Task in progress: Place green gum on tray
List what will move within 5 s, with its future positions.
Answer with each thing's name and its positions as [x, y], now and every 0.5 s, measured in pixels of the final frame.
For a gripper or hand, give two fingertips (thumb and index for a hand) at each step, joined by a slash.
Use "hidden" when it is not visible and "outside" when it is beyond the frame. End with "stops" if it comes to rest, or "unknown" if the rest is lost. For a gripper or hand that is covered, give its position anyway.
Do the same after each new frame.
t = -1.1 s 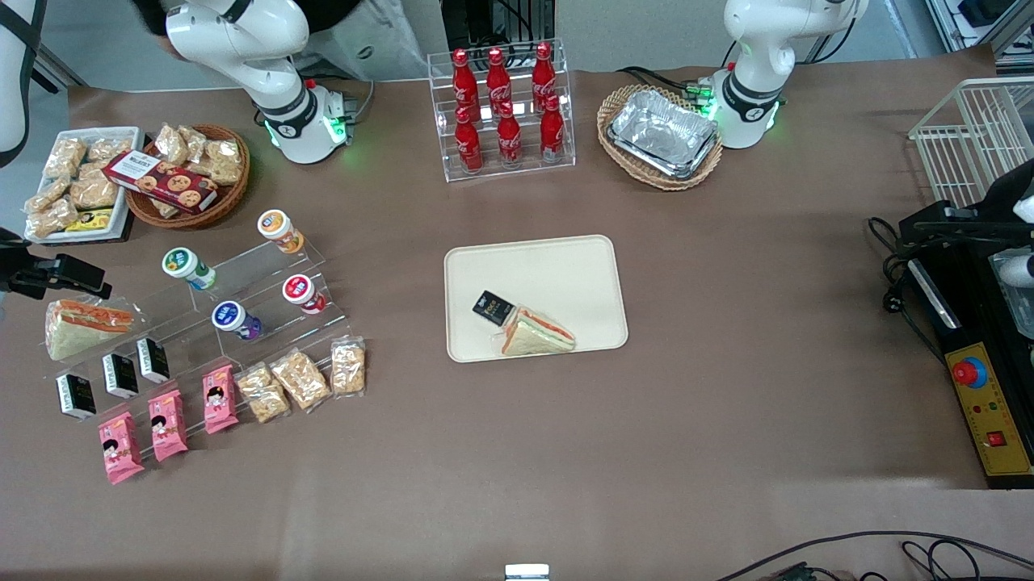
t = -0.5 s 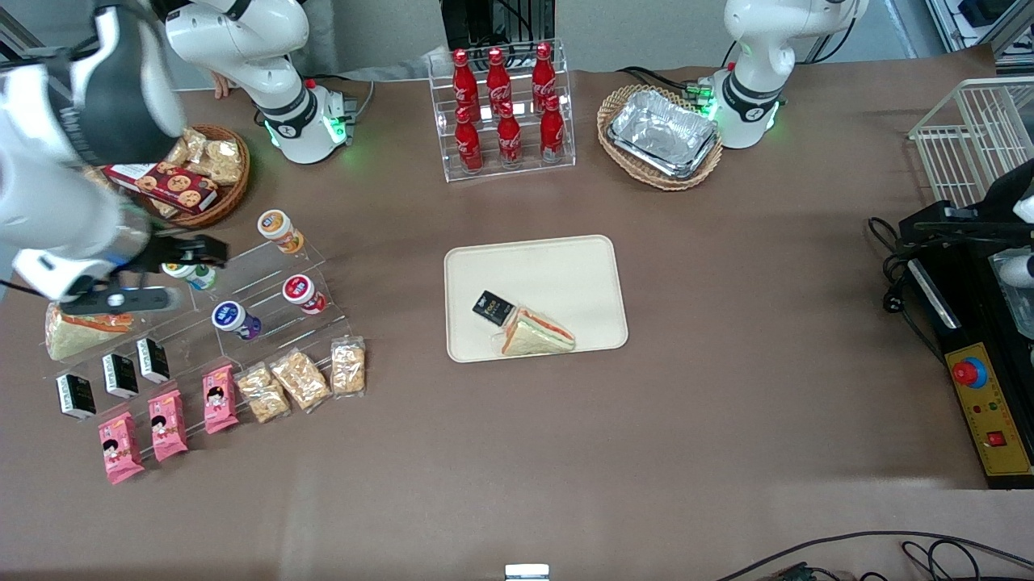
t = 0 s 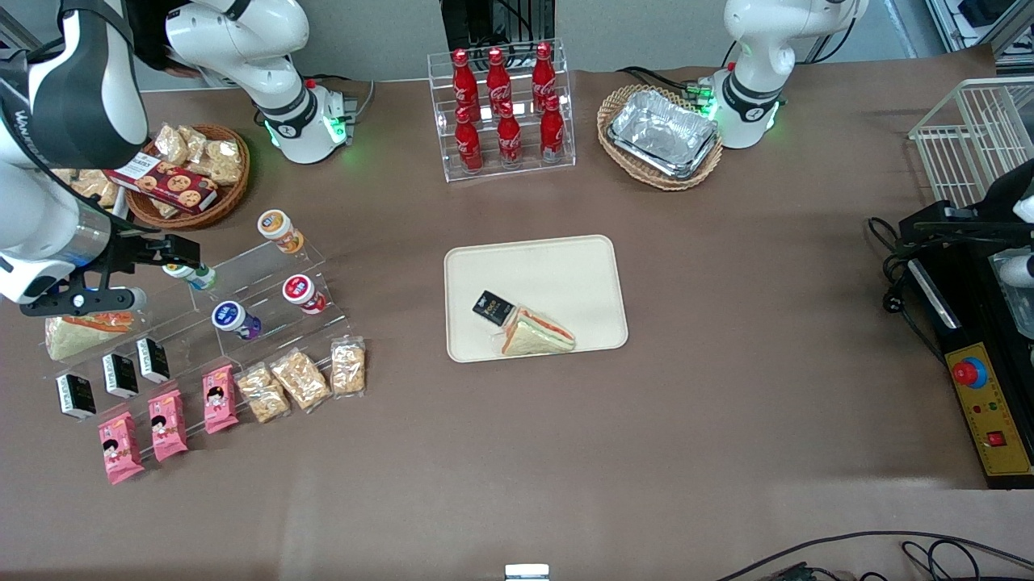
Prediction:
human hand on the left: outside outside outside outside [155, 55]/[160, 66] outside outside outside outside [404, 22]/[409, 36] [391, 29]/[396, 42]
gripper: [137, 267]/[195, 262] [104, 267]/[159, 259] [126, 267]/[182, 258] [140, 262]/[195, 256] [140, 263]/[196, 256] [138, 264]/[194, 258] [73, 240]/[132, 237] [58, 225]/[114, 223] [142, 273]/[188, 272] [167, 268]/[210, 268] [177, 268]/[213, 268]

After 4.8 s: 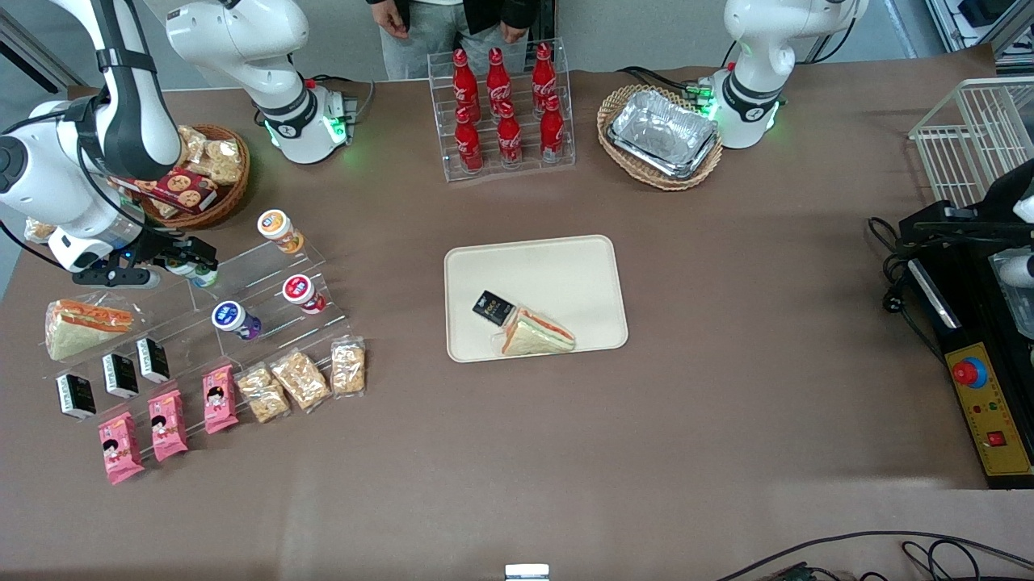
green gum bottle: [191, 268] [191, 266] [158, 253] [103, 206] [308, 216] [430, 249] [469, 267] stops
human hand on the left: [401, 24]/[406, 37] [370, 39]/[376, 53] outside outside outside outside outside outside outside outside outside
gripper: [174, 267]/[215, 267] [182, 269]/[208, 268] [144, 255]/[172, 253] [82, 212]/[114, 210] [297, 205]/[328, 207] [433, 252]/[460, 254] [460, 274]/[485, 276] [466, 273]/[490, 274] [460, 272]/[496, 274] [427, 267]/[471, 273] [307, 276]/[357, 281]

